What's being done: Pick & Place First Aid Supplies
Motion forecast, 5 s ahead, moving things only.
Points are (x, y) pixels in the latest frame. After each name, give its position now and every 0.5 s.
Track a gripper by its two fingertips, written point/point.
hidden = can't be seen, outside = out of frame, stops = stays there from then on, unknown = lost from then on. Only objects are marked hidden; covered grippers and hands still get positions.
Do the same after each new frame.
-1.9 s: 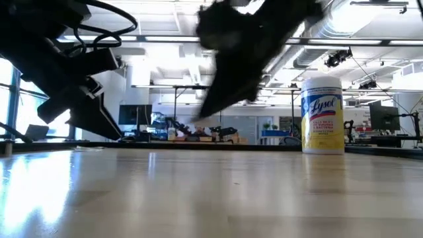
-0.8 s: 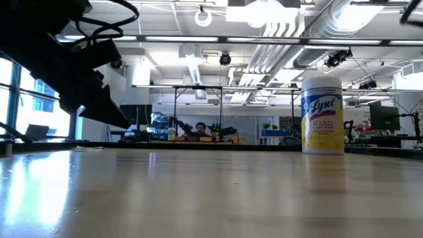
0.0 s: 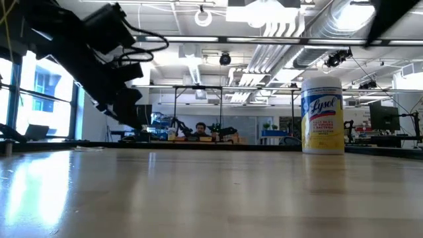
small white wipe packet: (86, 149) (86, 149) (86, 149) (86, 149) (86, 149) (86, 148) (108, 149) (113, 149) (117, 149) (122, 149) (126, 149)
robot's left gripper: (137, 125)/(141, 127) (108, 127)/(115, 129) (82, 130)/(91, 131) (73, 137)/(82, 136) (74, 146)/(83, 145) (83, 148)/(85, 148) (112, 137)/(112, 137) (116, 132)/(116, 132) (109, 145)/(117, 145) (109, 152)/(114, 152) (113, 152)/(113, 152)
robot's right gripper: (375, 52)/(374, 52) (273, 50)/(277, 47) (227, 66)/(232, 69) (229, 67)/(234, 72) stops

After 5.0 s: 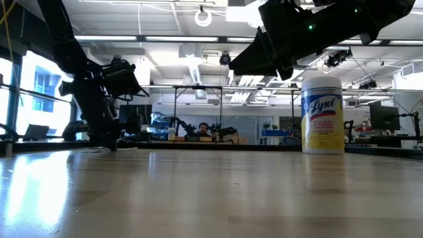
small white wipe packet: (126, 149) (143, 152) (143, 152) (143, 152) (144, 151) (149, 143) (160, 128) (171, 113) (182, 90) (189, 77) (190, 79)
robot's left gripper: (113, 152)/(113, 152) (132, 136)/(132, 136) (138, 131)/(145, 129) (137, 146)/(145, 144) (145, 152)/(153, 151) (143, 157)/(147, 157) (151, 149)/(151, 149) (180, 111)/(180, 111) (195, 83)/(195, 83) (199, 74)/(199, 74) (203, 68)/(203, 68)
robot's right gripper: (228, 67)/(233, 72) (229, 67)/(233, 72) (229, 67)/(234, 72) (228, 66)/(233, 71) (228, 66)/(233, 71) (228, 65)/(233, 71) (227, 65)/(232, 71) (215, 95)/(223, 105) (202, 73)/(207, 89) (195, 61)/(198, 73) (198, 77)/(198, 77)

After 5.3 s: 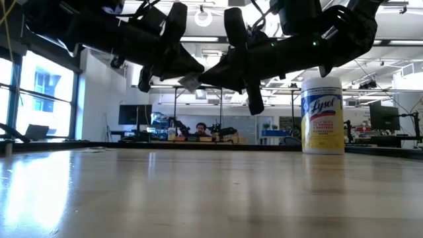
small white wipe packet: (190, 82) (236, 85) (385, 74) hidden hidden hidden hidden hidden hidden hidden hidden
white and orange packet: (103, 149) (103, 149) (103, 149) (103, 149) (103, 149) (103, 149) (103, 149) (103, 149) (103, 149) (116, 148) (147, 128)
robot's left gripper: (203, 70)/(204, 69) (165, 63)/(173, 57) (137, 72)/(145, 69) (141, 72)/(151, 69) (145, 76)/(154, 72) (115, 112)/(128, 111) (102, 138)/(115, 140) (106, 142)/(118, 143) (103, 152)/(112, 154) (109, 155)/(109, 155) (153, 130)/(153, 130)
robot's right gripper: (199, 79)/(199, 79) (217, 84)/(217, 84) (414, 55)/(414, 55) outside outside (315, 46)/(313, 48) (252, 47)/(252, 52) (252, 58)/(252, 62) (252, 58)/(252, 62) (252, 58)/(252, 62) (252, 52)/(251, 56)

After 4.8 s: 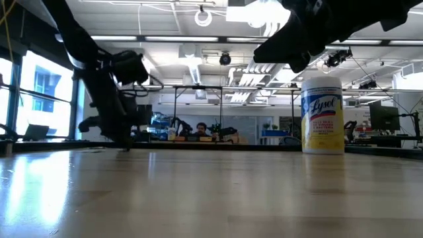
white and orange packet: (124, 148) (180, 98) (177, 61) (230, 70) (283, 79) hidden hidden hidden hidden hidden hidden
robot's left gripper: (126, 148)/(127, 148) (177, 92)/(177, 92) (175, 54)/(175, 53) (177, 56)/(176, 56) (158, 73)/(154, 63) (136, 99)/(135, 95) (136, 98)/(135, 94) (134, 100)/(134, 96) (102, 118)/(110, 119) (95, 137)/(105, 140) (93, 149)/(99, 151)
robot's right gripper: (254, 55)/(253, 59) (231, 56)/(229, 60) (182, 74)/(184, 72) (184, 77)/(184, 77) (214, 96)/(214, 96) outside outside outside (374, 38)/(368, 49) (305, 24)/(298, 37) (296, 47)/(291, 57)

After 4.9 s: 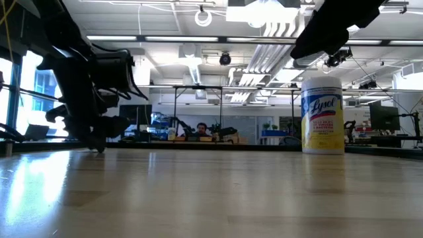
large square gauze packet: (93, 151) (93, 150) (124, 133) (163, 65) (165, 42) (190, 32) (210, 25) hidden hidden hidden hidden
robot's left gripper: (92, 146)/(101, 149) (91, 151)/(91, 151) (122, 127)/(122, 127) (156, 57)/(156, 57) (154, 35)/(154, 35) (154, 27)/(153, 26) (128, 53)/(114, 37) (122, 65)/(109, 54) stops
robot's right gripper: (298, 48)/(293, 57) (296, 42)/(291, 54) (245, 37)/(242, 44) (173, 48)/(178, 49) (168, 37)/(171, 39) (169, 34)/(169, 34) (243, 21)/(243, 21) outside outside outside outside

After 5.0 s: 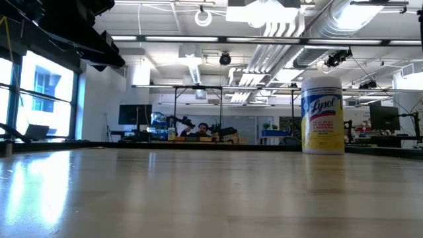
thin tan bandage packet: (97, 147) (97, 147) (97, 147) (97, 147) (97, 147) (97, 147) (97, 147) (97, 147) (105, 148) (115, 149) (126, 149)
robot's left gripper: (123, 63)/(111, 52) (128, 72)/(121, 64) (124, 92)/(127, 90) (115, 107)/(124, 107) (108, 122)/(118, 122) (112, 125)/(120, 125) (105, 138)/(113, 139) (99, 136)/(108, 138) (102, 143)/(109, 144) (112, 147)/(119, 148) (137, 140)/(143, 141)

